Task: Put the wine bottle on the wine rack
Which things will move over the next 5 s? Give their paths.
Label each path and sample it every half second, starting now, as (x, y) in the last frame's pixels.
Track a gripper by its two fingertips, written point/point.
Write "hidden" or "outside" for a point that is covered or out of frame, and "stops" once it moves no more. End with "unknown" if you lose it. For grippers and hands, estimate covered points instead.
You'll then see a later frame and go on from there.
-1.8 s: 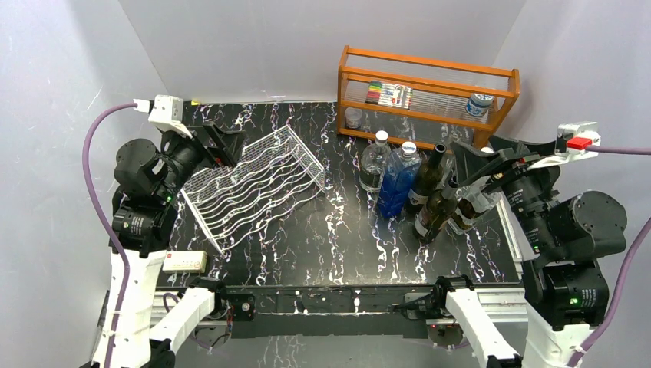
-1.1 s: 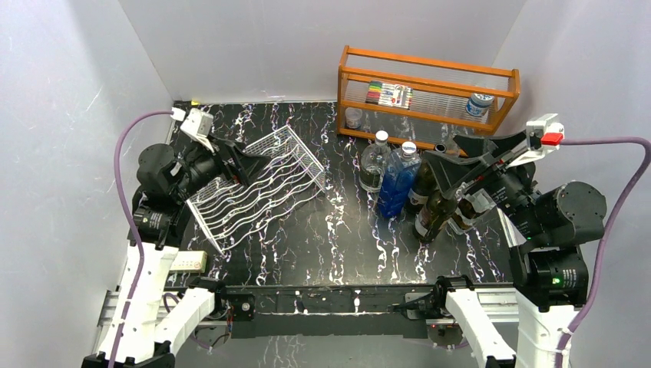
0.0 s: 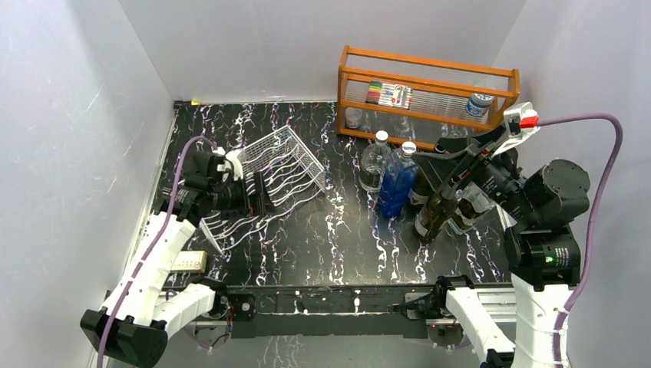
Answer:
white wire wine rack: (254, 187) (252, 186) (249, 174) (248, 163) (248, 158) stops
blue square glass bottle: (398, 182) (398, 182) (398, 182) (398, 182) (398, 182) (398, 182) (398, 182) (398, 182) (398, 182) (397, 182) (375, 196)
robot's left gripper: (249, 215)/(276, 210) (234, 230)/(260, 220) (246, 212)/(267, 203) (261, 195)/(275, 187) (270, 181)/(282, 174) (264, 164)/(286, 163) (255, 160)/(280, 164) (255, 163)/(281, 166) (253, 165)/(279, 168) (252, 165)/(278, 169) (258, 174)/(283, 182)
robot's right gripper: (414, 150)/(439, 136) (416, 150)/(443, 140) (423, 149)/(451, 141) (424, 150)/(453, 144) (429, 153)/(460, 150) (447, 165)/(482, 170) (407, 157)/(435, 152) (396, 160)/(424, 157) (386, 166)/(411, 160) (389, 165)/(411, 160) (379, 177)/(400, 173)

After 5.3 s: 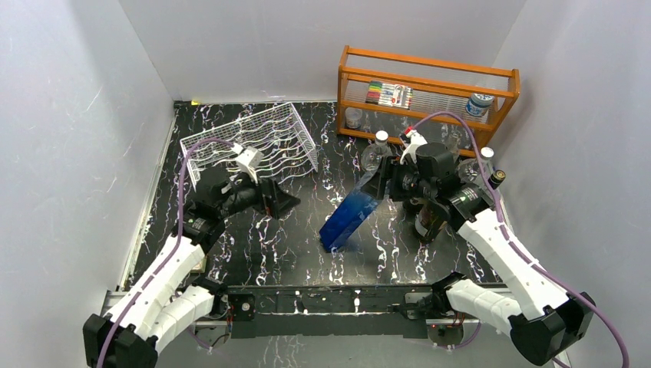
blue square glass bottle: (354, 211) (342, 217) (340, 218) (338, 219) (336, 221) (334, 220) (331, 217) (328, 204) (320, 212) (311, 215) (308, 217)
robot's left gripper: (281, 189)/(300, 200) (300, 204)/(315, 222) (319, 205)/(333, 228) (333, 211)/(344, 233) (334, 218)/(343, 236) (334, 220)/(340, 237) (325, 209)/(331, 228) (307, 190)/(312, 210) (301, 198)/(302, 217) stops
robot's right gripper: (362, 188)/(380, 188) (357, 193)/(372, 197) (356, 196)/(370, 200) (355, 197)/(370, 202) (354, 199)/(369, 205) (354, 201)/(369, 206) (359, 190)/(377, 194) (360, 182)/(382, 175) (327, 208)/(349, 195) (319, 223)/(340, 208) (319, 234)/(333, 222)

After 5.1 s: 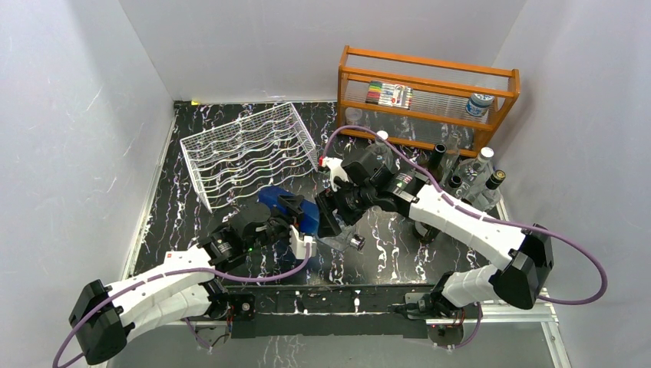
blue square glass bottle: (308, 217) (310, 217) (311, 217) (325, 211) (334, 206) (324, 205) (317, 203) (313, 202) (310, 199) (305, 189) (302, 175)
robot's left gripper: (304, 199)/(303, 216) (306, 199)/(304, 217) (304, 191)/(304, 220) (291, 183)/(301, 214) (271, 161)/(302, 180) (261, 159)/(296, 167) (252, 158)/(288, 165) (247, 162)/(284, 169) stops
robot's right gripper: (318, 234)/(334, 221) (315, 238)/(330, 226) (318, 236)/(332, 226) (337, 229)/(354, 219) (342, 232)/(360, 222) (326, 223)/(343, 215) (322, 226)/(339, 220) (316, 222)/(334, 216) (314, 218)/(331, 212) (311, 213)/(328, 207) (303, 201)/(321, 195)

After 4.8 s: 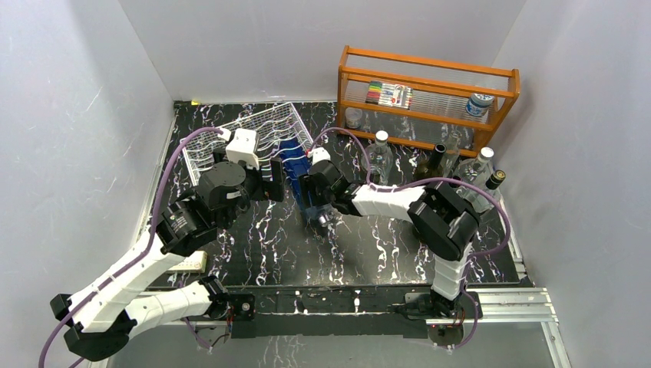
blue square glass bottle: (301, 180) (301, 167) (294, 163) stops
robot's left gripper: (249, 166)/(285, 173) (247, 166)/(283, 172) (248, 161)/(285, 168) (248, 161)/(285, 169) (248, 161)/(285, 169) (248, 161)/(284, 169) (245, 169)/(281, 178) (266, 176)/(298, 187) (275, 178)/(306, 189) (278, 182)/(308, 193) (284, 182)/(314, 194)
robot's right gripper: (302, 197)/(320, 191) (301, 183)/(318, 178) (294, 179)/(311, 173) (295, 178)/(312, 173) (290, 173)/(311, 168) (291, 169)/(315, 163) (327, 161)/(353, 154) (388, 153)/(421, 152) (443, 163)/(475, 174) (451, 178)/(463, 183) (441, 181)/(453, 183)

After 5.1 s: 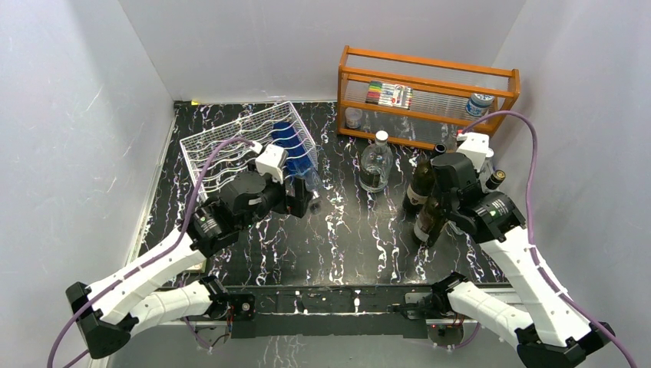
olive-brown wine bottle: (434, 215) (404, 216) (371, 221) (350, 228) (344, 232) (342, 233) (338, 225) (328, 203) (318, 200) (317, 208) (319, 213)
robot's left gripper: (282, 182)/(312, 193) (305, 196)/(329, 213) (321, 209)/(340, 227) (330, 221)/(346, 240) (332, 232)/(343, 254) (337, 235)/(344, 251) (325, 221)/(334, 243) (309, 185)/(315, 211) (309, 186)/(308, 210) (316, 196)/(313, 220) (314, 199)/(310, 223)
robot's right gripper: (444, 181)/(456, 183) (415, 181)/(427, 181) (384, 186)/(394, 186) (366, 192)/(374, 192) (360, 197)/(367, 196) (359, 198)/(366, 197) (356, 197)/(373, 194) (355, 195)/(373, 185) (351, 211)/(366, 200) (340, 236)/(352, 222) (341, 239)/(349, 230)

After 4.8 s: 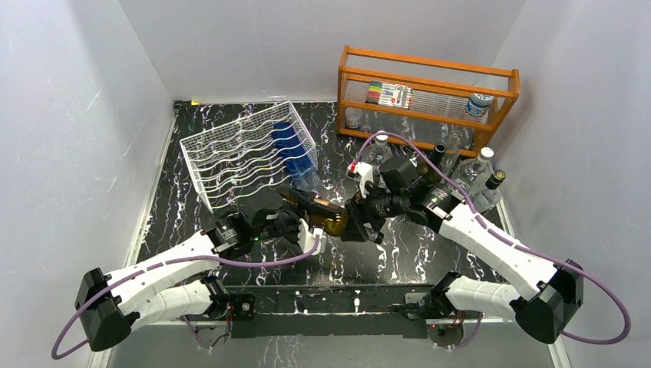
olive-brown wine bottle: (318, 211) (320, 215) (319, 216) (324, 210) (332, 202) (328, 200) (306, 200) (285, 200) (280, 192) (275, 183) (272, 176)
robot's left gripper: (316, 197)/(313, 222) (313, 200)/(308, 224) (311, 201)/(308, 226) (311, 201)/(307, 227) (302, 185)/(306, 218) (266, 156)/(298, 177) (237, 153)/(275, 160) (217, 169)/(255, 173) (219, 171)/(257, 177) (217, 169)/(256, 176) (199, 157)/(241, 164)
robot's right gripper: (340, 237)/(353, 222) (342, 239)/(347, 233) (339, 242)/(346, 233) (341, 244)/(346, 236) (352, 233)/(359, 226) (347, 233)/(355, 226) (329, 237)/(337, 232) (303, 235)/(312, 231) (289, 224)/(298, 221) (283, 212)/(291, 210) (274, 196)/(283, 194)

